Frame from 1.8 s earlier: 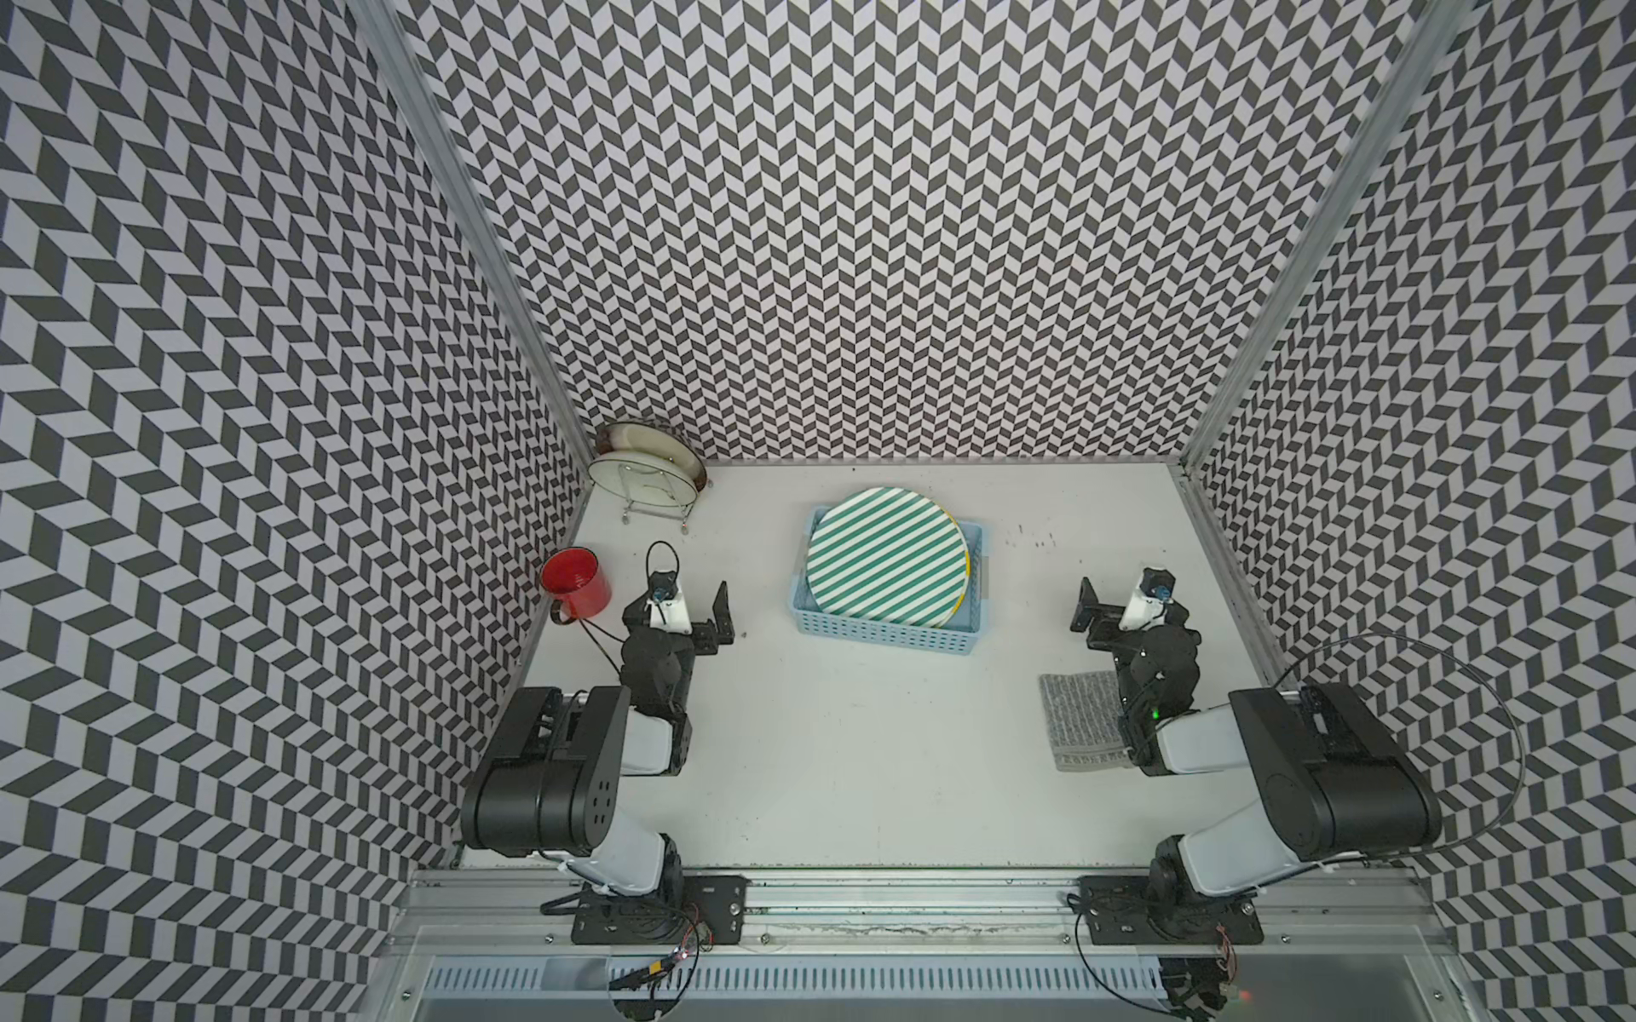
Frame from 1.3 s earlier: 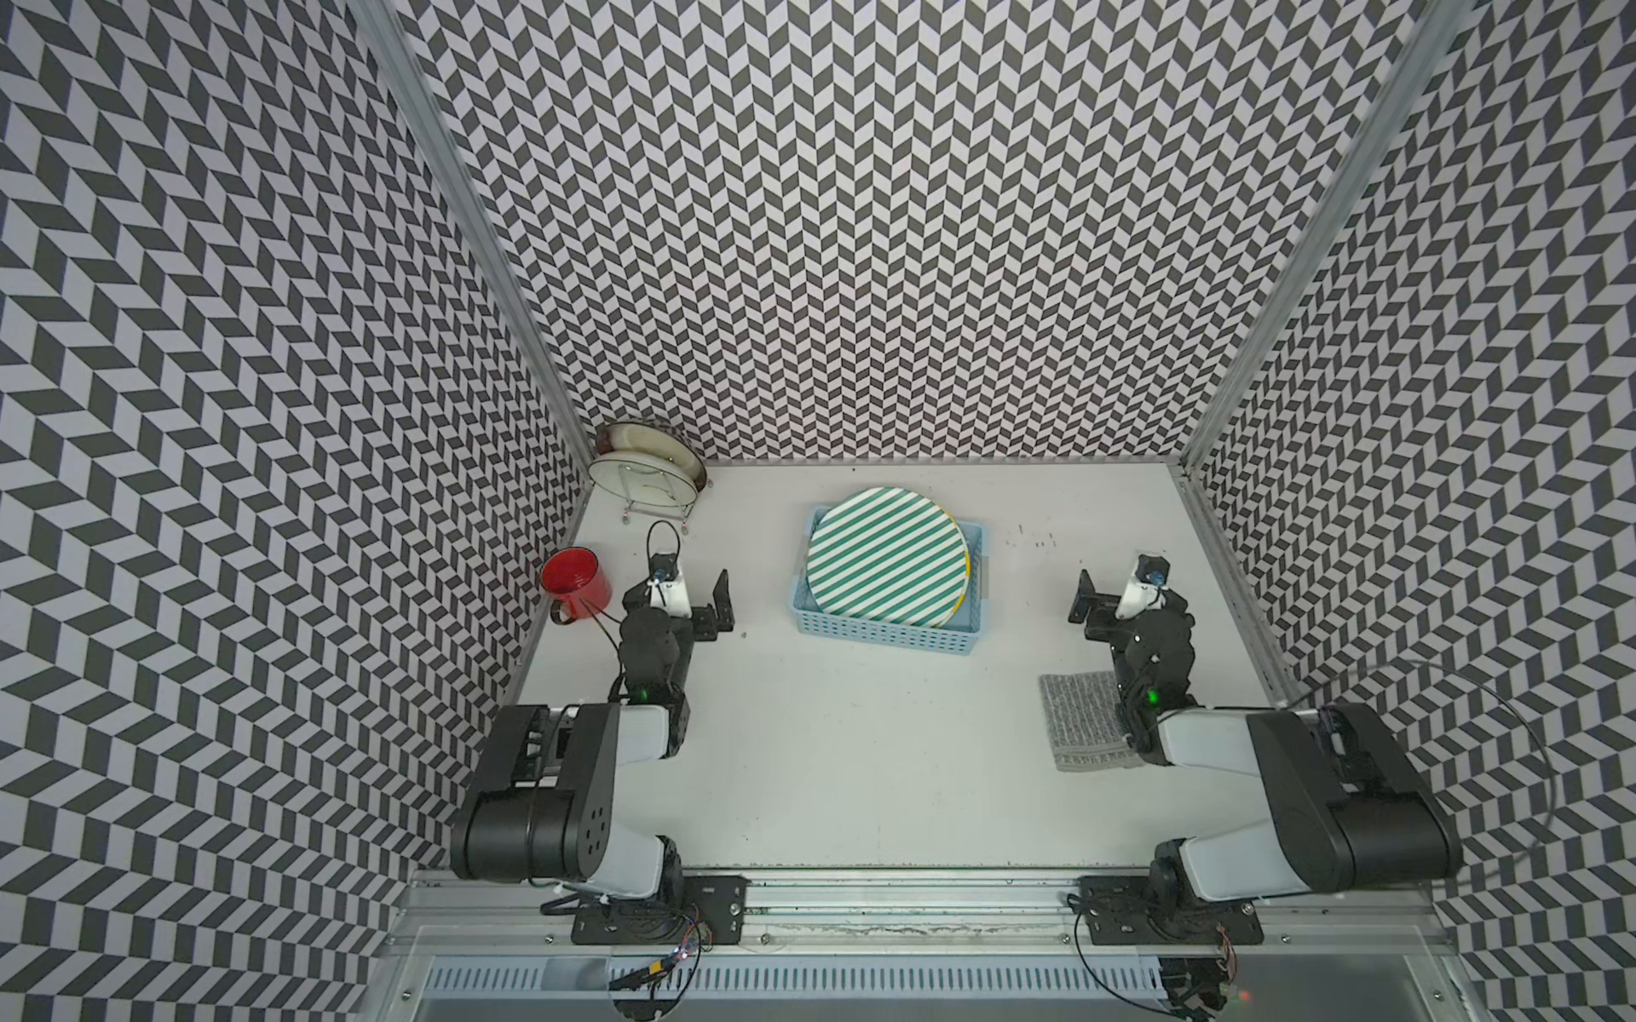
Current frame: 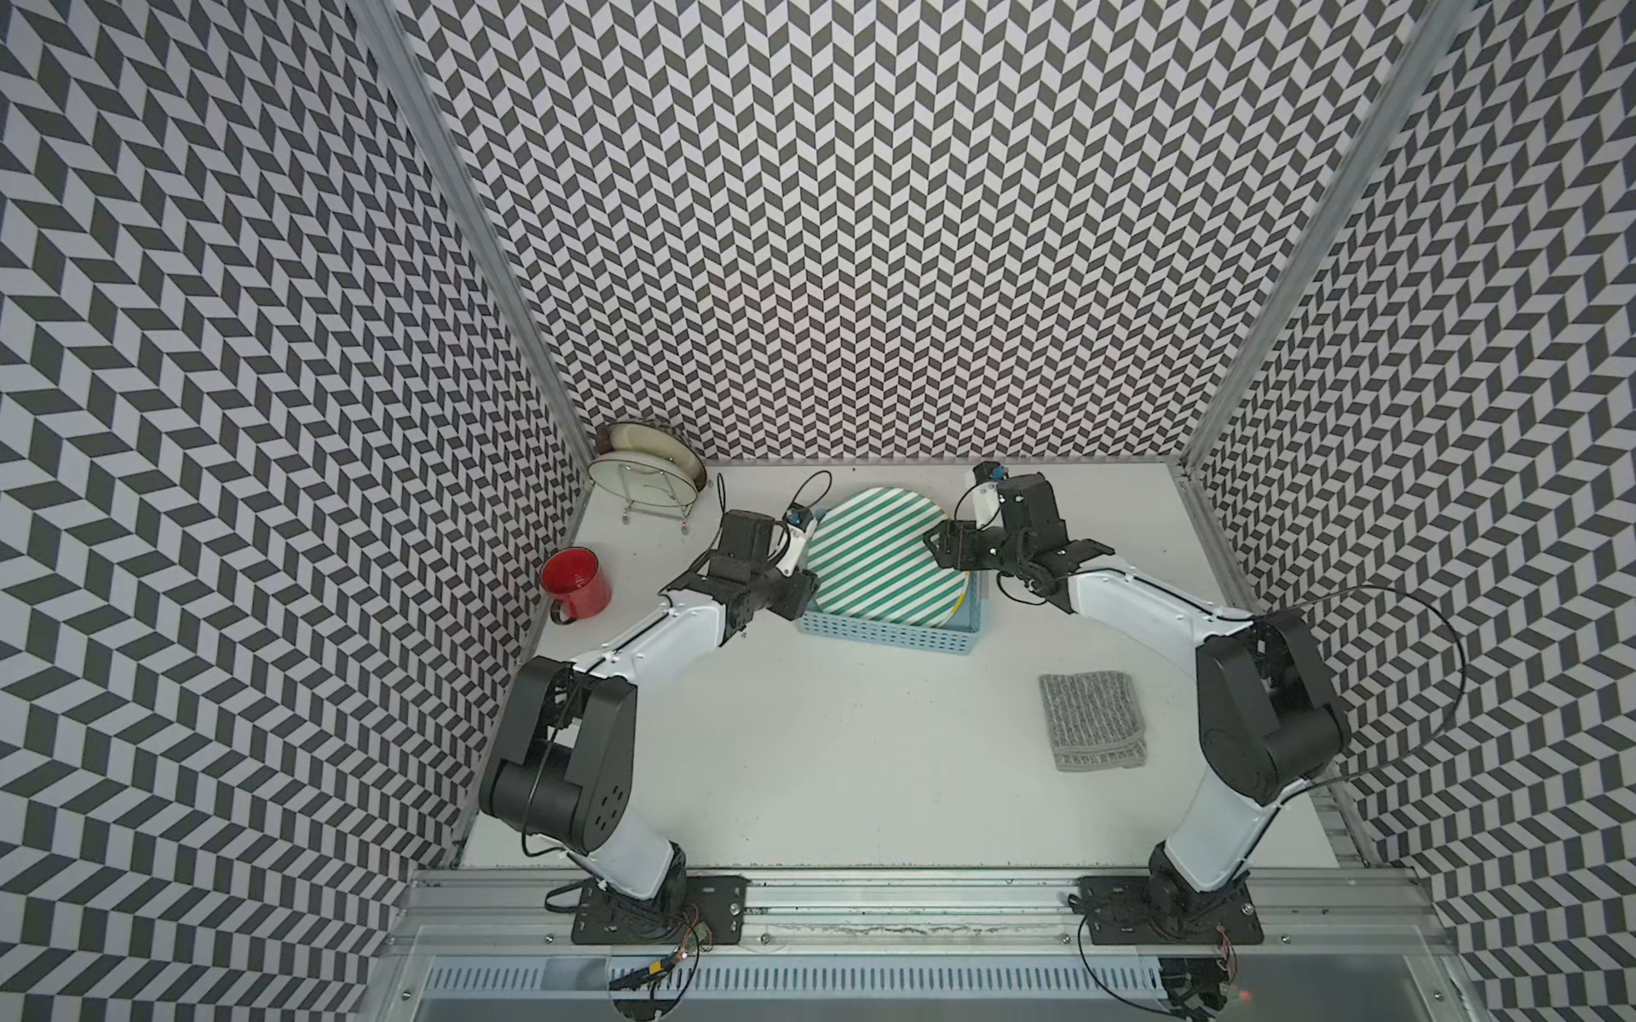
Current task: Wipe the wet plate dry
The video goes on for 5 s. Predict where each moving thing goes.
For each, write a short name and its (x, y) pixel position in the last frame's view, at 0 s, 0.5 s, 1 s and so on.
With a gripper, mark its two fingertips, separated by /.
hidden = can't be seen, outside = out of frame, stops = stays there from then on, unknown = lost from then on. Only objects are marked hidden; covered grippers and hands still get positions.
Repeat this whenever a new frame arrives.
robot's right gripper: (927, 536)/(964, 535) (933, 545)/(969, 543) (933, 543)/(967, 540) (930, 544)/(961, 541) (937, 548)/(958, 546) (921, 565)/(936, 562) (936, 543)/(963, 541) stops

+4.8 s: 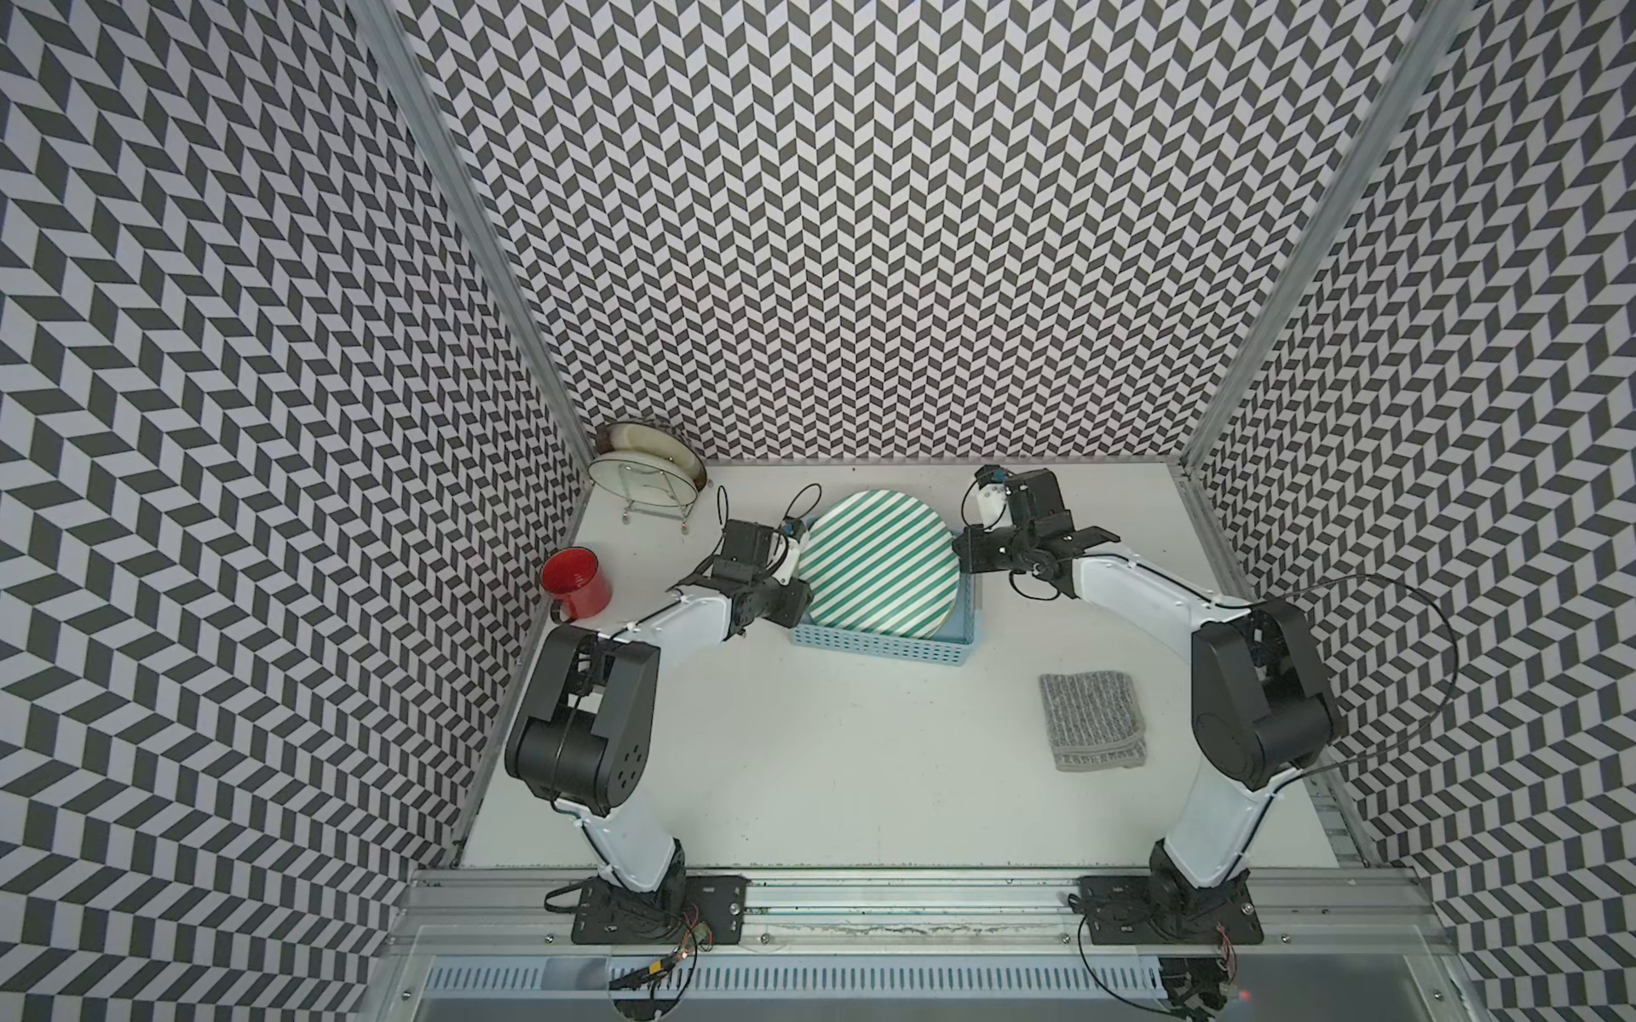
green striped plate: (879, 565) (872, 566) (881, 555) (900, 535) (919, 515) (911, 552) (899, 578) (887, 591) (884, 588) (874, 575) (874, 540)
robot's left gripper: (789, 590)/(812, 599) (784, 591)/(808, 600) (788, 594)/(812, 603) (789, 593)/(814, 603) (755, 534)/(809, 555) (764, 522)/(809, 550) (806, 570)/(823, 603) (824, 586)/(830, 616) (827, 590)/(831, 606) (826, 589)/(827, 592) (822, 545)/(824, 548)
robot's right gripper: (952, 545)/(953, 545) (945, 551)/(946, 551) (919, 557)/(925, 556) (924, 552)/(926, 552) (967, 509)/(969, 509) (976, 539)/(977, 539) (971, 567)/(971, 567) (957, 574)/(957, 573) (954, 571)/(954, 570) (954, 561)/(962, 556) (1045, 617)/(1080, 637)

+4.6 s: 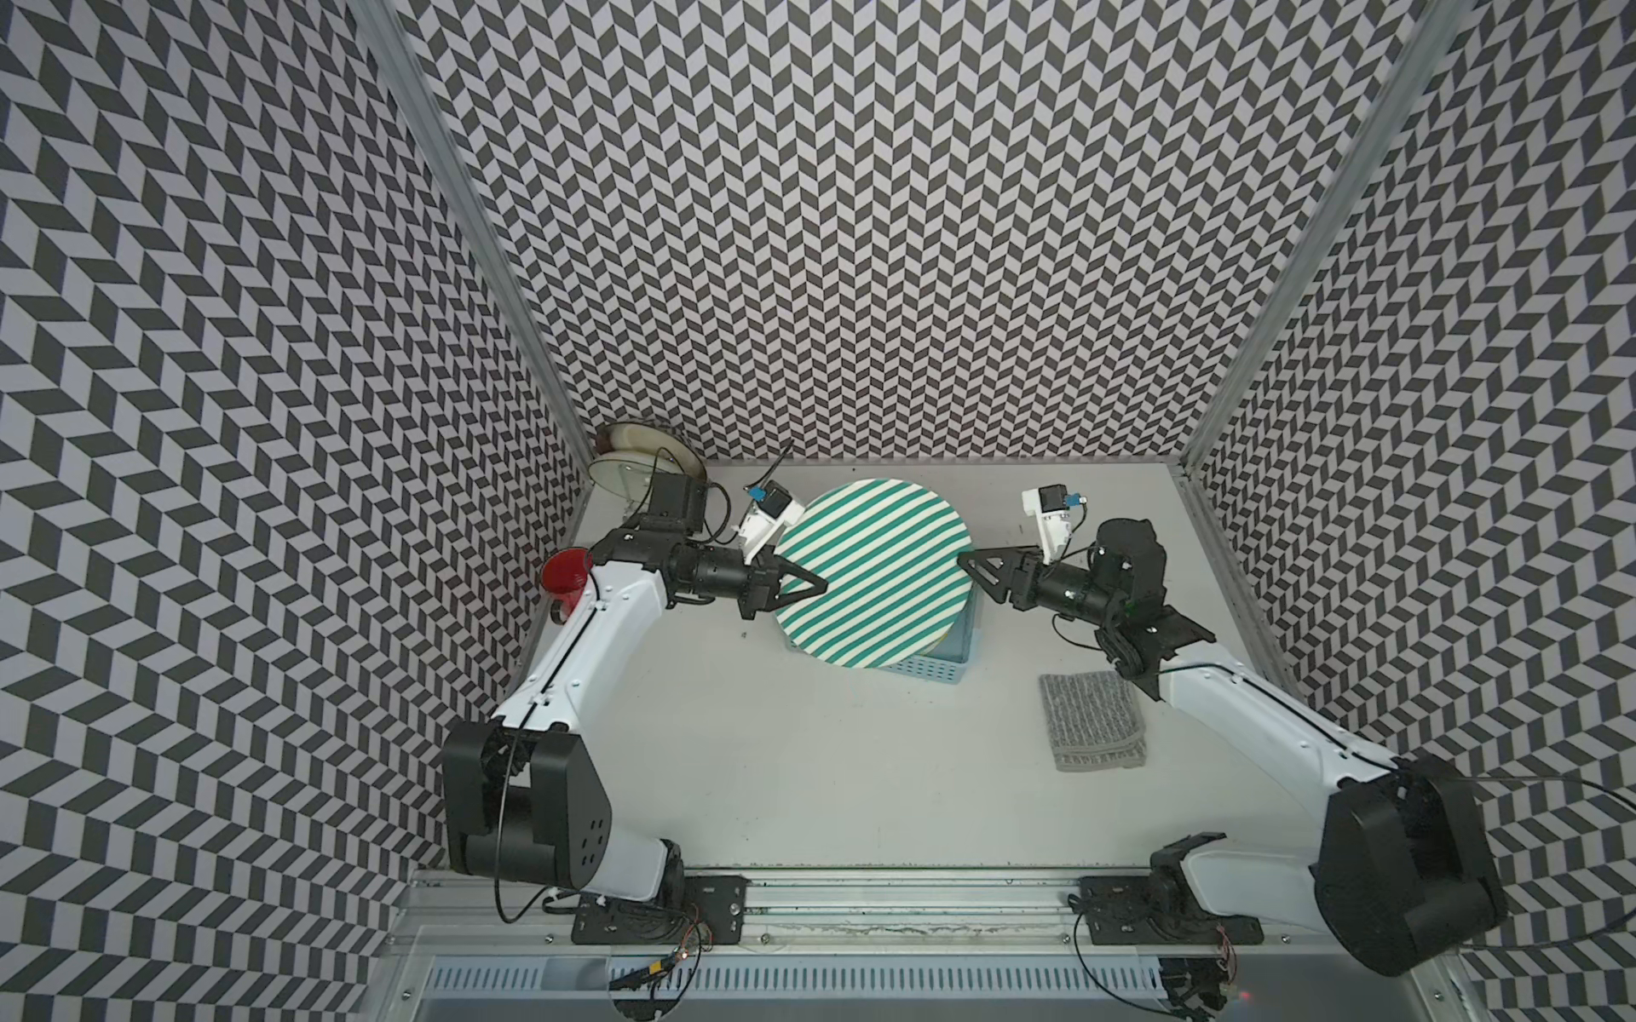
green striped plate: (872, 572) (874, 531) (874, 533) (874, 536) (870, 539) (872, 548) (881, 563) stops
gray cloth: (1092, 721) (1092, 721) (1092, 721) (1092, 717) (1078, 650) (999, 560) (866, 482) (890, 491) (920, 506) (908, 527) (896, 548)
robot's left gripper: (824, 583)/(825, 585) (822, 549)/(825, 551) (825, 556)/(827, 558) (825, 555)/(827, 558) (825, 555)/(827, 557) (830, 573)/(832, 574) stops
robot's right gripper: (962, 556)/(977, 554) (1056, 643)/(1093, 665) (1083, 676)/(1130, 711) (1075, 704)/(1119, 735) (1076, 693)/(1078, 695) (1038, 539)/(1041, 539) (859, 475)/(863, 474) (922, 487)/(926, 487) (922, 503)/(926, 503) (821, 537)/(825, 536) (953, 520)/(956, 521)

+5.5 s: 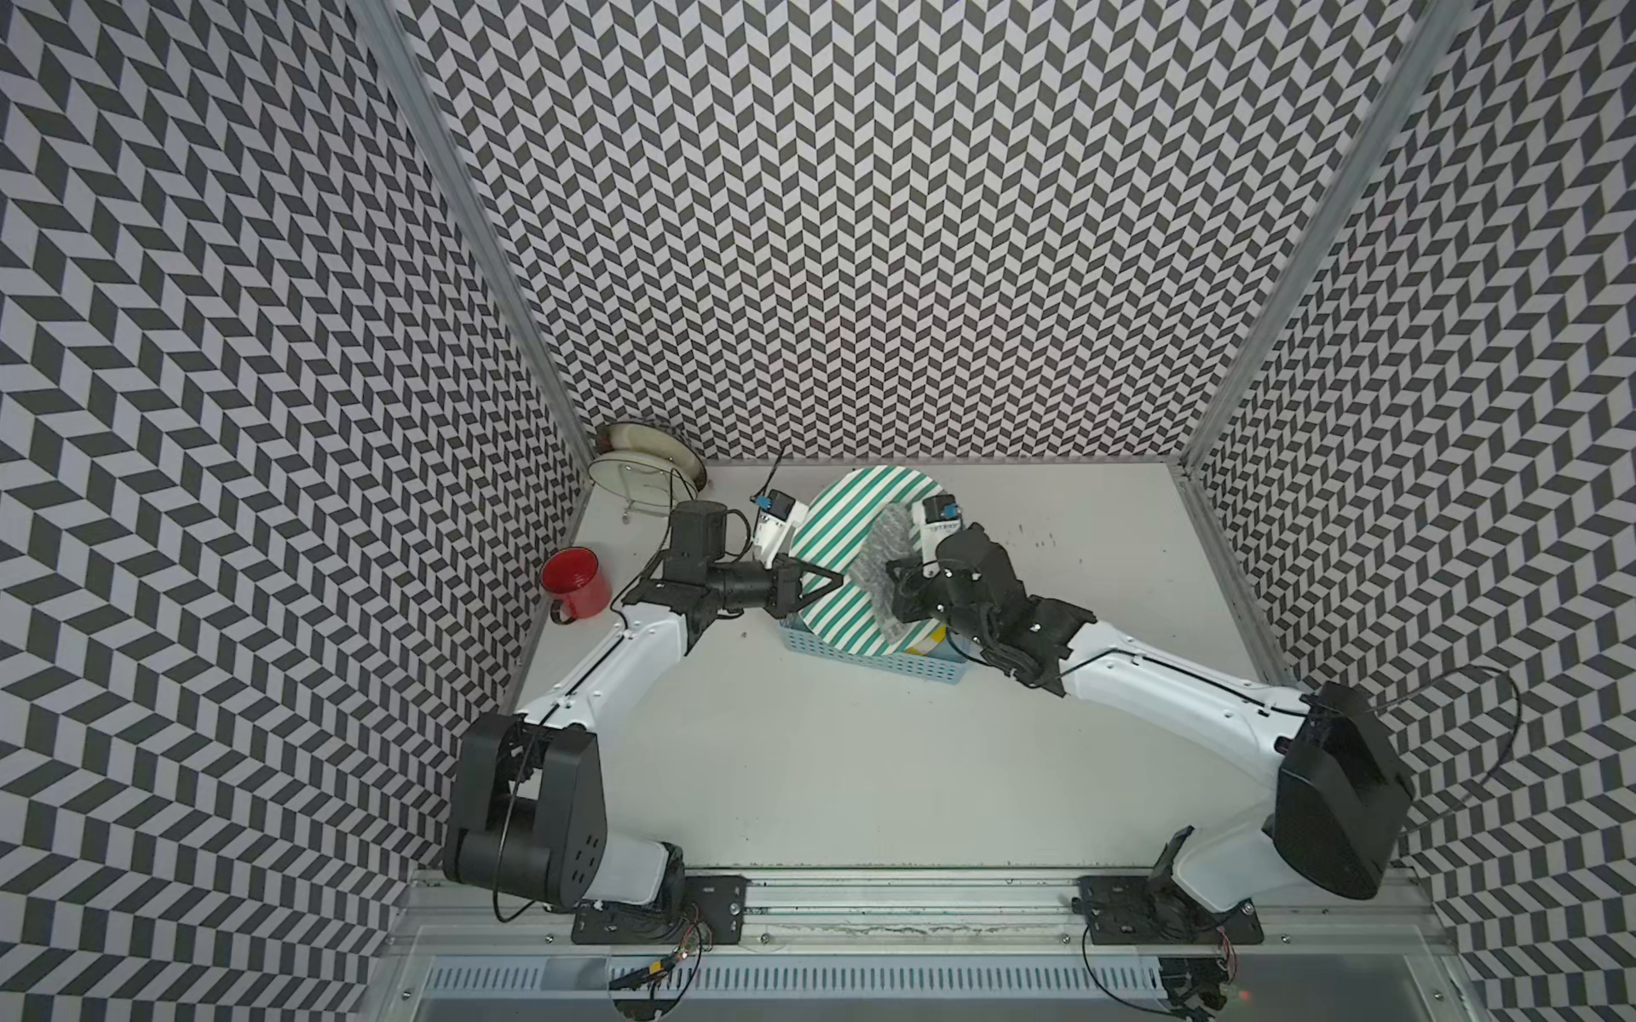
green striped plate: (879, 562) (878, 561) (880, 561) (879, 558) (879, 556) (888, 580) (905, 632) (921, 684) (929, 710) (925, 698) (914, 686)
gray cloth: (884, 570) (899, 572) (900, 593) (845, 620) (881, 620) (967, 607) (936, 605) (905, 602) (890, 601) (896, 602) (903, 601)
robot's left gripper: (839, 579)/(841, 580) (836, 577)/(839, 579) (838, 579)/(840, 581) (836, 574)/(838, 576) (838, 575)/(840, 577) (843, 573)/(845, 575) (847, 608)/(848, 613) (874, 684)/(873, 690) (879, 690)/(878, 696) (876, 681)/(875, 686) (865, 665)/(865, 670)
robot's right gripper: (891, 564)/(894, 564) (872, 572)/(875, 571) (938, 586)/(941, 586) (813, 619)/(817, 617) (878, 630)/(881, 629) (1032, 572)/(1035, 573) (1040, 506)/(1043, 507) (921, 573)/(921, 572) (879, 629)/(878, 627) (883, 642)/(882, 640) (898, 630)/(897, 628)

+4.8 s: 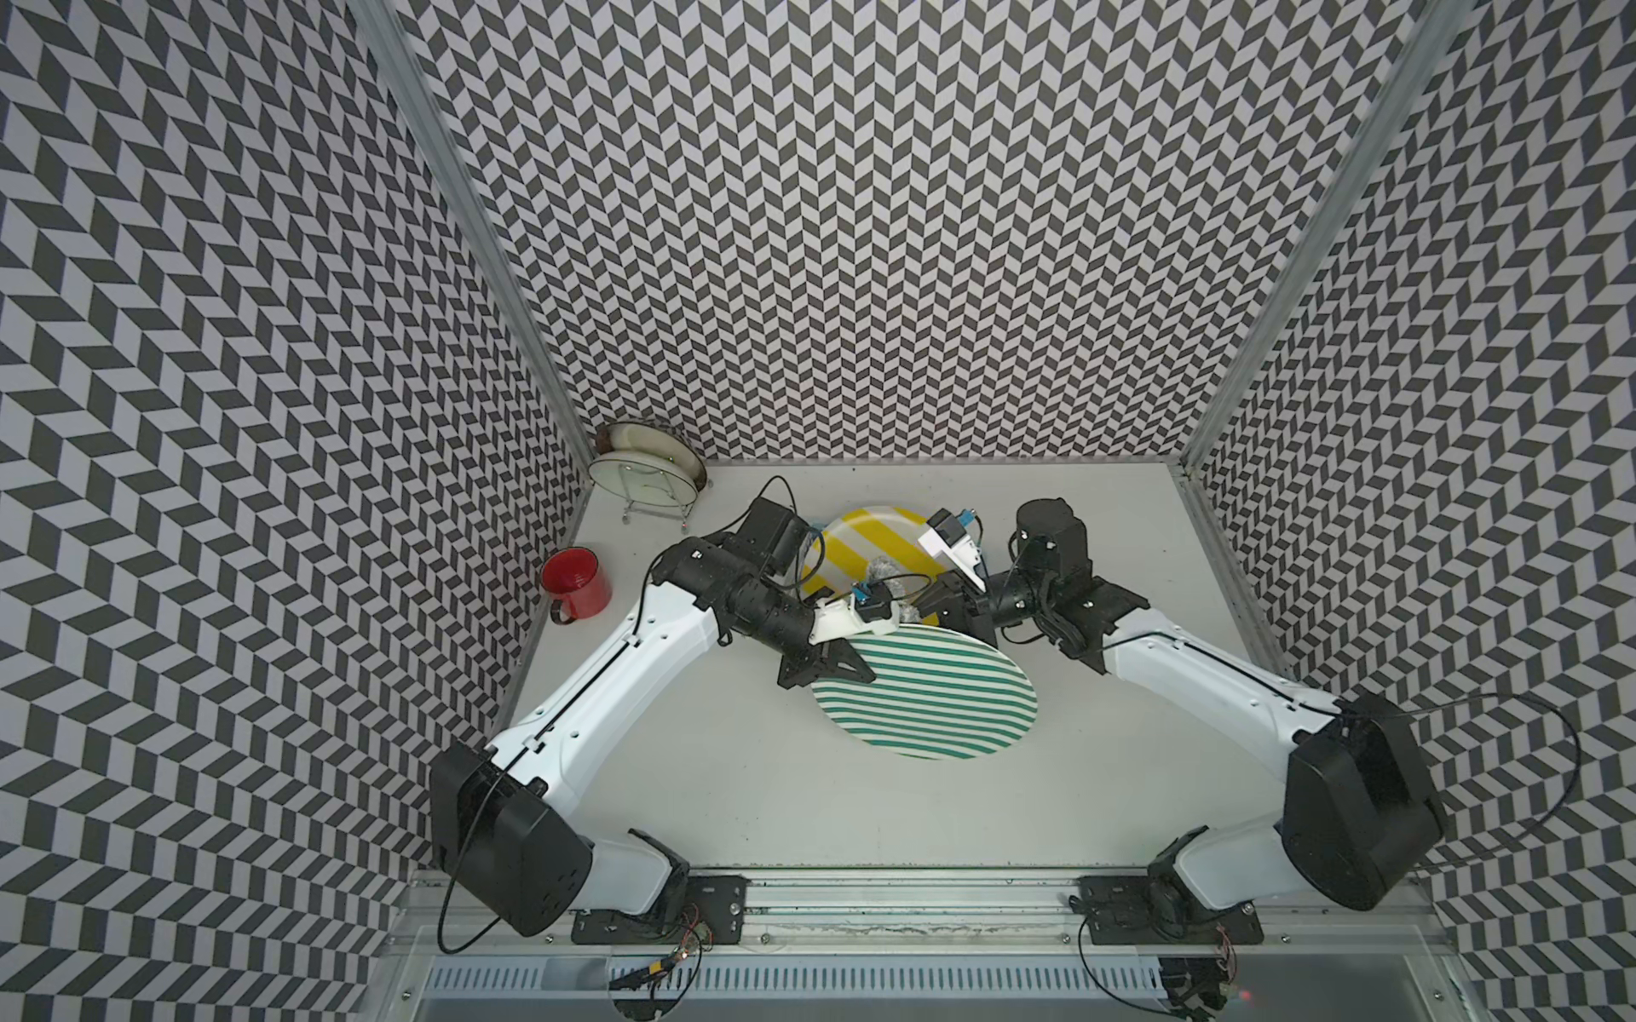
green striped plate: (923, 690) (899, 679) (876, 646) (858, 622) (854, 596) (859, 567) (859, 540) (864, 522) (877, 523) (888, 530) (872, 514)
gray cloth: (900, 603) (908, 599) (915, 588) (928, 585) (940, 590) (948, 598) (946, 604) (929, 620) (894, 642) (834, 643) (833, 620)
robot's left gripper: (871, 668)/(871, 674) (851, 657)/(850, 662) (819, 630)/(819, 635) (803, 609)/(803, 615) (791, 596)/(791, 601) (799, 571)/(800, 575) (803, 552)/(803, 553) (816, 541)/(818, 541) (834, 545)/(835, 543) stops
robot's right gripper: (890, 635)/(889, 633) (907, 619)/(906, 617) (909, 606)/(908, 604) (916, 600)/(916, 598) (928, 583)/(928, 581) (930, 588)/(930, 587) (925, 590)/(926, 589) (911, 606)/(913, 605) (882, 630)/(885, 628) (818, 619)/(821, 616) (822, 591)/(825, 588)

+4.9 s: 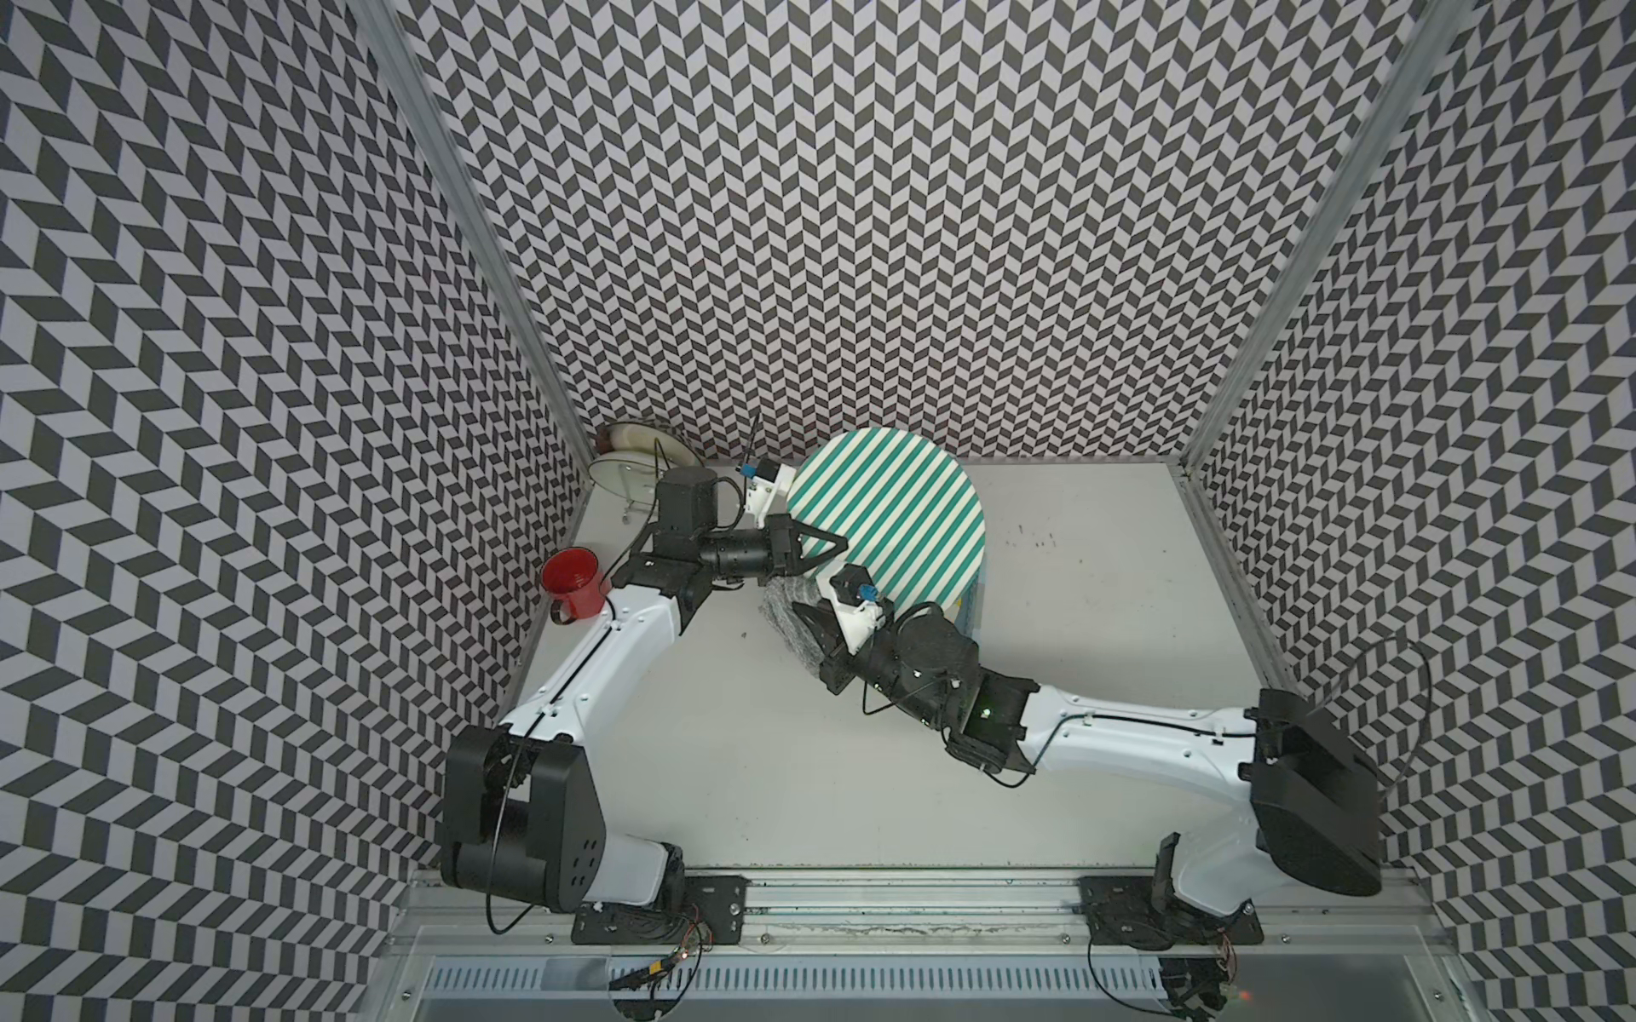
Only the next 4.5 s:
green striped plate: (884, 526) (823, 462) (823, 462) (831, 468) (905, 552) (920, 577) (956, 531) (1084, 508) (1074, 521) (1063, 534)
gray cloth: (805, 618) (943, 629) (979, 751) stops
robot's left gripper: (842, 546)/(843, 544) (792, 492)/(795, 491) (791, 491)/(795, 490) (798, 495)/(801, 495) (850, 562)/(851, 564) (862, 585)/(863, 587) (836, 525)/(861, 555) (716, 543)/(770, 556) (697, 580)/(753, 590) (707, 583)/(760, 593)
robot's right gripper: (799, 598)/(802, 595) (950, 627)/(954, 626) (977, 751)/(1003, 749) (964, 668)/(1017, 664) (1001, 584)/(1032, 579) (995, 584)/(1004, 576) (1030, 547)/(1031, 547) (1124, 533)/(1125, 535) (1119, 548)/(1120, 551) (1105, 551)/(1111, 570)

